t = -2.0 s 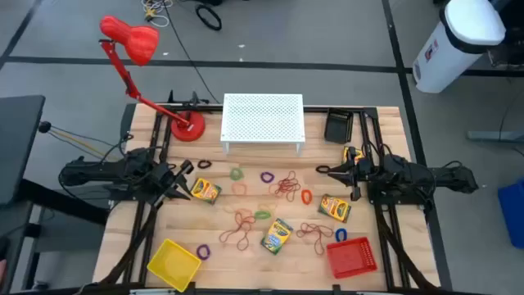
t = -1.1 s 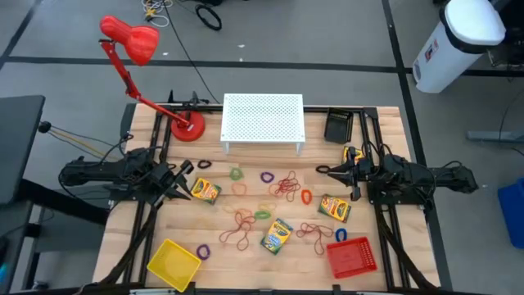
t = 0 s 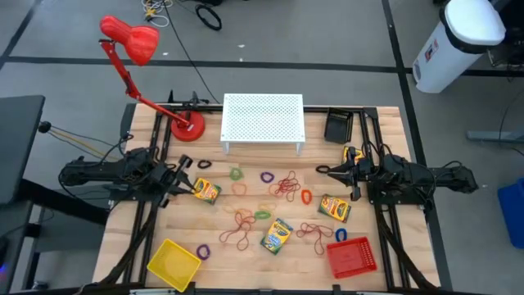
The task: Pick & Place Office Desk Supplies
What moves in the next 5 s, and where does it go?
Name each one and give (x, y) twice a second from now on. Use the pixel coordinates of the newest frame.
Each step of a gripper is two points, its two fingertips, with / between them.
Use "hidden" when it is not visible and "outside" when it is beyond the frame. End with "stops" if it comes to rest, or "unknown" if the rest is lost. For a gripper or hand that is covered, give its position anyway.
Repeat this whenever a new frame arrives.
black plastic basket: (338, 126) (338, 126) (338, 126) (338, 126) (338, 126) (338, 126) (338, 126) (337, 125) (336, 123) (327, 113) (318, 103)
robot's left gripper: (197, 190)/(195, 193) (198, 183)/(196, 185) (208, 173)/(207, 176) (211, 169)/(211, 171) stops
robot's right gripper: (328, 175)/(327, 171) (328, 172)/(328, 168) (340, 157)/(340, 153) (326, 150)/(326, 150) (331, 145)/(331, 145) (335, 140)/(337, 137) (335, 140)/(337, 135) (334, 143)/(336, 138) (335, 139)/(336, 136) (335, 138)/(336, 138) (327, 127)/(327, 127)

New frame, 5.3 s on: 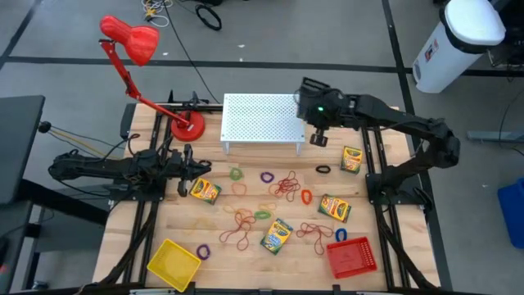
black plastic basket: (313, 98) (306, 103) (298, 108) (294, 110) stops
robot's left gripper: (211, 169)/(211, 170) (211, 169)/(211, 170) (211, 169)/(211, 170) (211, 169)/(211, 170) (211, 169)/(211, 170) (211, 170)/(211, 170) (212, 182)/(212, 182) (212, 204)/(211, 204) (191, 238)/(189, 243) (184, 243)/(182, 254) (184, 247)/(183, 250)
robot's right gripper: (309, 119)/(309, 119) (295, 125)/(295, 125) (295, 127)/(295, 126) (293, 127)/(294, 125) (292, 127)/(293, 124) (297, 127)/(297, 124) (292, 160)/(292, 160) (286, 175)/(286, 174) stops

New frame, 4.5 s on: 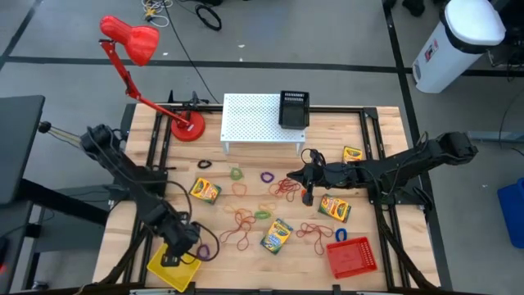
yellow plastic basket: (174, 265) (174, 264) (206, 213) (238, 163) (248, 135) (256, 113) (256, 113) (256, 119) stops
robot's left gripper: (184, 243)/(182, 254) (184, 247)/(183, 250) (197, 230)/(196, 231) (225, 149)/(226, 149) (242, 116)/(242, 116) (243, 112)/(244, 112) (243, 112)/(244, 112) (242, 112)/(245, 113) (236, 112)/(239, 117) (238, 132)/(237, 144) (245, 127)/(242, 138)

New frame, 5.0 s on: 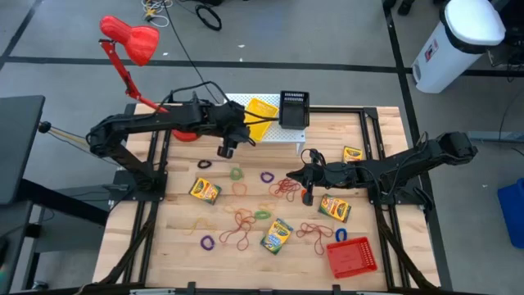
yellow plastic basket: (256, 119) (256, 119) (257, 115) (258, 112) (261, 111) (263, 109) stops
robot's left gripper: (245, 127)/(242, 138) (244, 130)/(244, 132) (245, 126)/(245, 127) (252, 121)/(252, 122) (258, 121)/(258, 123) (257, 120)/(258, 124) (250, 132)/(250, 137) (249, 173)/(249, 174) (242, 176)/(242, 176) stops
robot's right gripper: (287, 175)/(287, 175) (287, 175)/(287, 175) (287, 175)/(287, 175) (286, 175)/(287, 175) (286, 175)/(287, 175) (286, 175)/(287, 175) (287, 175)/(287, 175) (287, 176)/(287, 175) (299, 180)/(299, 180) (309, 198)/(310, 197) (333, 218)/(334, 212)

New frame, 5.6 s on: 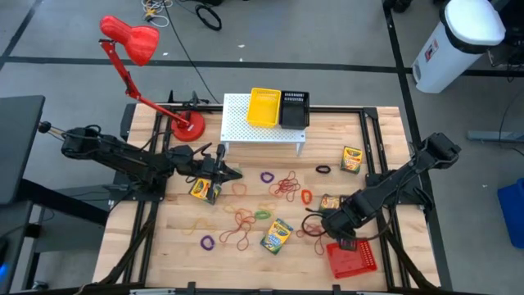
red plastic basket: (351, 257) (351, 257) (350, 257) (334, 248) (299, 226) (264, 204) (250, 194) stops
robot's left gripper: (242, 176)/(242, 177) (242, 176)/(242, 177) (242, 176)/(242, 177) (242, 176)/(242, 176) (243, 168)/(243, 168) (242, 161)/(242, 161) (242, 163)/(242, 164) (243, 171)/(243, 171) (247, 187)/(247, 187) (253, 200)/(253, 204) (255, 206)/(255, 215)
robot's right gripper: (343, 237)/(343, 226) (342, 243)/(342, 233) (343, 247)/(342, 239) (338, 248)/(338, 246) (299, 224)/(300, 224) (262, 192)/(262, 192) (262, 186)/(263, 186) (260, 186)/(264, 183) (283, 181)/(284, 180) (292, 172)/(292, 172) (293, 173)/(293, 172)

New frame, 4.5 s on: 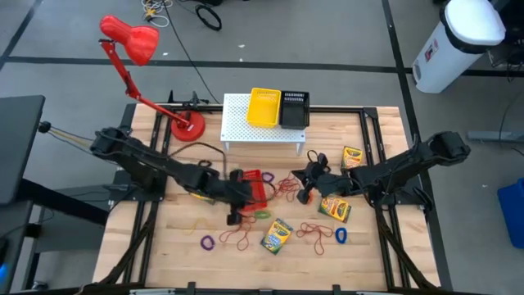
red plastic basket: (249, 190) (249, 190) (251, 190) (242, 165) (233, 139) (224, 114) (227, 107) (232, 109) (237, 113) (231, 109) (232, 107)
purple hair tie: (267, 177) (267, 177) (271, 177) (274, 177) (277, 176) stops
robot's left gripper: (253, 200)/(253, 204) (255, 206)/(255, 215) (250, 207)/(250, 208) (237, 200)/(237, 201) (228, 156)/(228, 157) (221, 129)/(221, 130) (224, 120)/(224, 121) (230, 122)/(229, 123) (232, 128)/(232, 129) (229, 122)/(229, 122) (231, 121)/(231, 123)

